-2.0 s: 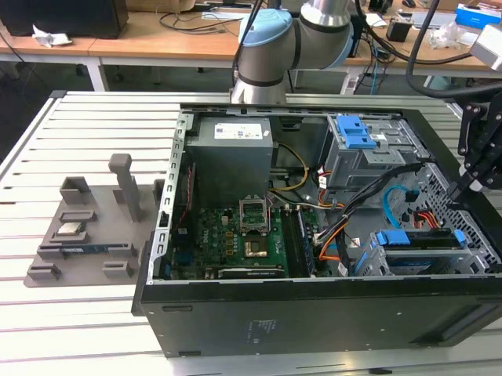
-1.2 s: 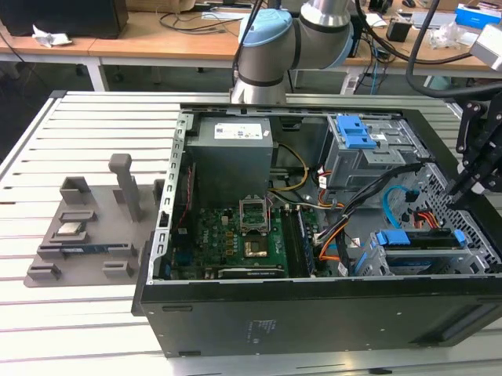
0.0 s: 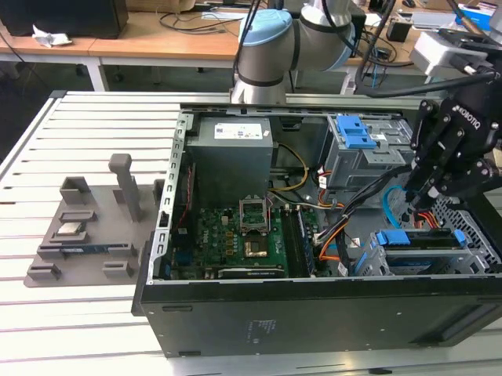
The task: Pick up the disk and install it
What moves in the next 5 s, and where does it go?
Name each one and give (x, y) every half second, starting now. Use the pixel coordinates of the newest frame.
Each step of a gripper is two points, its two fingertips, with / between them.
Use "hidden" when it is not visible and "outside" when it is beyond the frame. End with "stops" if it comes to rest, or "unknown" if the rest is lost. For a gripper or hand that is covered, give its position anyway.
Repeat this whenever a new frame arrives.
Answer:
blue SATA cable: (396, 204) (396, 204) (397, 207) (399, 210) (402, 210) (404, 211) stops
black robot gripper: (406, 201)/(414, 210) (404, 201)/(413, 210) (404, 203)/(412, 212) (408, 212)/(416, 220) (413, 219)/(421, 226) (416, 223)/(424, 230) (418, 225)/(425, 232) stops

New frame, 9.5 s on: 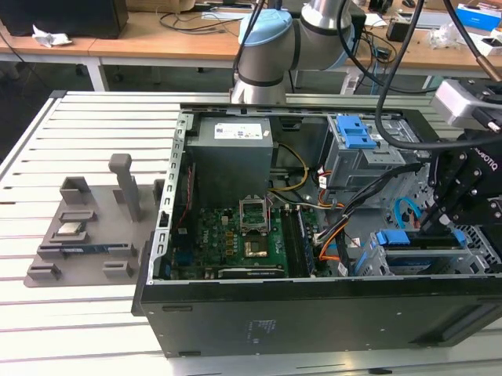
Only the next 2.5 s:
black robot gripper: (420, 227)/(427, 234) (419, 228)/(426, 235) (417, 228)/(425, 236) (417, 229)/(426, 237) (424, 212)/(433, 220) (431, 199)/(439, 206)

